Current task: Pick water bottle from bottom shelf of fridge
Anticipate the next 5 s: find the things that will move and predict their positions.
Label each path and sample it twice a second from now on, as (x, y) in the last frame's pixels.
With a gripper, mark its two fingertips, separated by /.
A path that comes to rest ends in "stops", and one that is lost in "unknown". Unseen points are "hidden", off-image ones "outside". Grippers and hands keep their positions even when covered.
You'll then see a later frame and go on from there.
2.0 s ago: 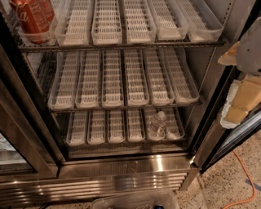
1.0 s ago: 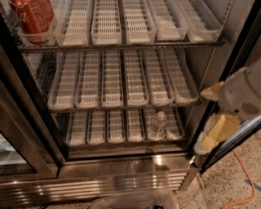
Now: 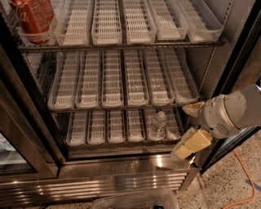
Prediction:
robot gripper: (172, 158)/(182, 108) (165, 166)/(183, 121) (155, 178)/(181, 138) (147, 183)/(175, 148) (140, 182)/(168, 153) (139, 178)/(167, 152) (137, 178)/(166, 154) (137, 169)/(168, 149) (137, 159)/(170, 140) (138, 152)/(170, 134) (138, 146)/(171, 129)

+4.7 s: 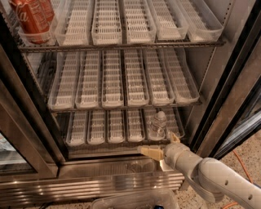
clear water bottle: (157, 125) (157, 125) (157, 125) (157, 125) (156, 125) (156, 124) (156, 126) (156, 127) (156, 127) (155, 129) (154, 130)
robot gripper: (138, 149)/(170, 132) (138, 144)/(171, 128) (137, 138)/(171, 124) (136, 133)/(171, 120) (137, 125)/(168, 118) (142, 122)/(166, 117) (145, 122)/(165, 118) (146, 124)/(164, 118) (147, 125)/(165, 118) (146, 126)/(164, 119) (144, 127)/(163, 120)

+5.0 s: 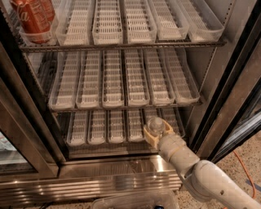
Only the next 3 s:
clear water bottle: (154, 130) (154, 132) (153, 133) (153, 134) (150, 136) (147, 138) (146, 141)
robot gripper: (144, 127)/(163, 120) (144, 129)/(162, 122) (143, 131)/(162, 123) (142, 132)/(162, 125) (139, 134)/(159, 125) (136, 137)/(156, 127) (135, 140)/(155, 129)

